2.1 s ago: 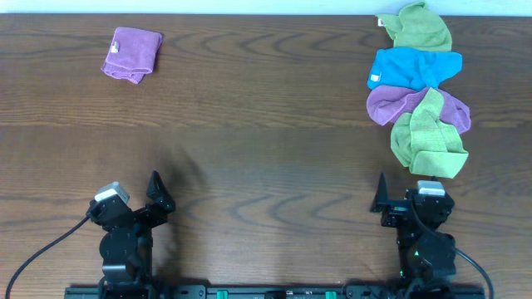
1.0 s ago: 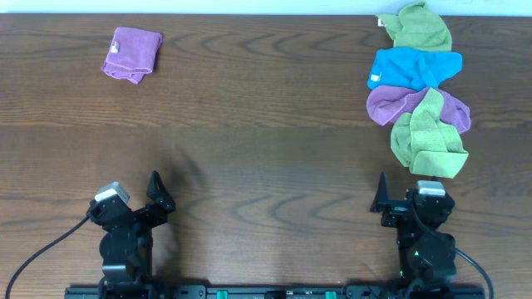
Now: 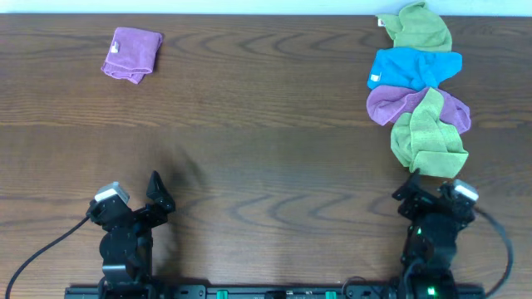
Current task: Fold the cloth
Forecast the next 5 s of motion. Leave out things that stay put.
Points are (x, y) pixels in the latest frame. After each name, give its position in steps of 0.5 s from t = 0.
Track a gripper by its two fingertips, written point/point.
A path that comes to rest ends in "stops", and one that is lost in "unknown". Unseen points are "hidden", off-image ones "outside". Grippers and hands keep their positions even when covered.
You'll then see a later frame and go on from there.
light green cloth: (427, 138) (427, 138) (427, 138) (427, 138) (427, 136) (427, 132) (361, 123) (309, 129) (276, 152) (264, 162) (264, 162)
robot's right gripper: (419, 169)/(459, 192) (443, 140)/(476, 172) (415, 138)/(447, 165) (414, 151)/(434, 167) (421, 160)/(421, 160) (443, 131)/(443, 131) (330, 89)/(330, 89) (305, 88)/(305, 88) (236, 145)/(243, 139) (261, 150)/(294, 130) (262, 140)/(285, 129)

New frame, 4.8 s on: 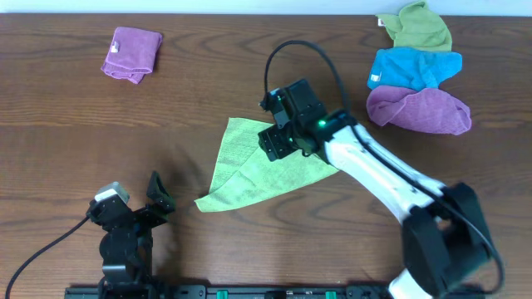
light green cloth: (264, 162) (264, 162) (264, 162) (265, 162) (266, 163) (267, 164) (269, 164) (271, 167) stops
robot's left gripper: (119, 189)/(154, 173) (119, 189)/(154, 173) (119, 189)/(154, 173) (119, 189)/(154, 173) (119, 189)/(154, 173) (119, 189)/(154, 173) (119, 189)/(154, 173) (119, 189)/(154, 173) (119, 189)/(154, 173) (123, 188)/(158, 173) (161, 179)/(182, 169)
robot's right gripper: (261, 144)/(285, 132) (268, 142)/(288, 133) (272, 136)/(289, 129) (279, 135)/(279, 134) (283, 141)/(283, 141) (290, 139)/(290, 139) (297, 177)/(297, 177) (273, 206)/(295, 198) (283, 185)/(283, 185) (315, 197)/(325, 193) (305, 233)/(345, 219)

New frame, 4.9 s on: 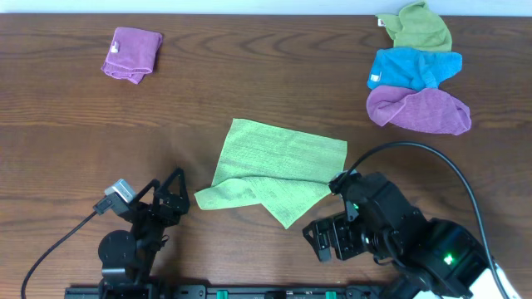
light green cloth: (274, 169) (274, 169) (274, 169) (267, 162) (259, 154) (252, 146) (241, 141) (241, 141) (241, 146) (241, 159) (242, 163)
robot's left gripper: (158, 181)/(179, 170) (188, 150)/(216, 144) (224, 117)/(252, 119) (240, 118)/(241, 118) (239, 126)/(240, 126) (207, 113)/(207, 113) (195, 111)/(196, 111) stops
robot's right gripper: (305, 233)/(344, 219) (315, 213)/(357, 201) (328, 198)/(372, 193) (330, 198)/(374, 192) (330, 196)/(375, 191) (326, 193)/(371, 188) (300, 160)/(300, 160) (270, 174)/(270, 174) (269, 187)/(269, 187) (289, 214)/(289, 214) (305, 222)/(305, 222)

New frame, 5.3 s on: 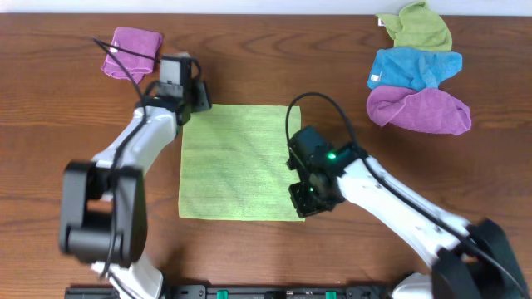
light green cloth: (242, 162) (242, 162) (242, 162) (242, 162) (242, 162) (242, 162) (242, 162) (242, 160) (244, 145) (244, 127) (243, 121)
robot's left gripper: (178, 92)/(204, 87) (154, 144)/(182, 134) (170, 208)/(193, 196) (171, 211)/(194, 198) (170, 216)/(192, 204) (175, 216)/(194, 206) (176, 212)/(193, 203) (188, 204)/(188, 204) (190, 182)/(191, 181) (187, 125)/(188, 125) (190, 87)/(190, 87)
robot's right gripper: (303, 209)/(303, 209) (327, 184)/(327, 184) (315, 198)/(330, 198) (311, 209)/(325, 210) (309, 202)/(322, 202) (305, 203)/(318, 203) (294, 215)/(308, 215) (297, 217)/(297, 217) (298, 203)/(298, 203) (303, 142)/(303, 142) (293, 106)/(293, 106)

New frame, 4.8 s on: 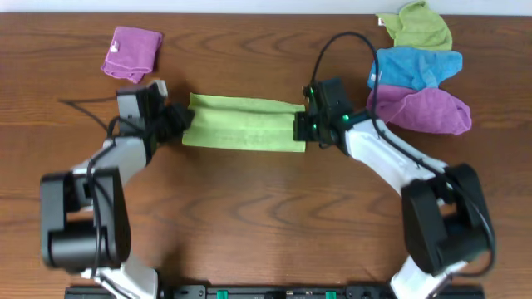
light green cloth: (244, 124) (241, 116) (241, 116) (241, 116) (241, 116) (242, 117) (241, 119) (241, 121) (258, 118) (275, 115) (292, 112)
robot's left gripper: (191, 108)/(192, 108) (192, 103)/(193, 103) (191, 106)/(191, 105) (174, 103)/(198, 87) (202, 101)/(210, 102) (201, 115)/(201, 115) (199, 122)/(200, 122) (199, 122)/(200, 122) (200, 122)/(200, 122) (199, 122)/(199, 122) (168, 65)/(169, 64)
robot's right gripper: (298, 124)/(298, 124) (292, 117)/(292, 117) (292, 129)/(292, 129) (288, 119)/(302, 120) (302, 105)/(302, 105) (303, 111)/(303, 111) (286, 117)/(314, 118) (315, 107)/(336, 116) (298, 112)/(315, 123) (288, 130)/(288, 130) (332, 110)/(332, 110)

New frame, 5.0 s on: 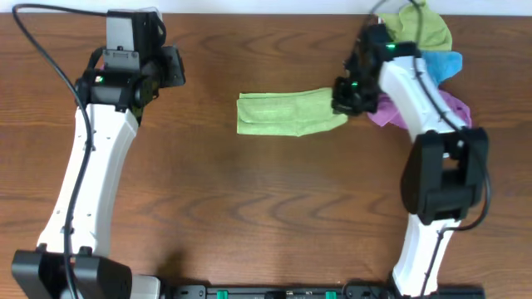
light green cloth: (292, 112) (269, 114) (257, 116) (256, 115) (257, 114) (257, 112) (257, 112) (247, 106) (200, 75) (152, 45) (121, 21)
robot's left gripper: (168, 65)/(169, 64) (166, 67)/(166, 67) (162, 68)/(162, 68) (153, 91)/(189, 79) (202, 114)/(228, 101) (220, 119)/(245, 107) (217, 122)/(240, 110) (222, 122)/(243, 110) (231, 119)/(231, 119) (161, 26)/(161, 26) (110, 20)/(110, 20)
robot's right gripper: (332, 110)/(332, 110) (262, 112)/(262, 112) (215, 131)/(232, 126) (281, 99)/(281, 99) (294, 91)/(294, 91) (293, 100)/(293, 100) (291, 101)/(291, 101) (282, 103)/(282, 103) (275, 110)/(275, 110) (308, 91)/(308, 91) (306, 85)/(306, 85)

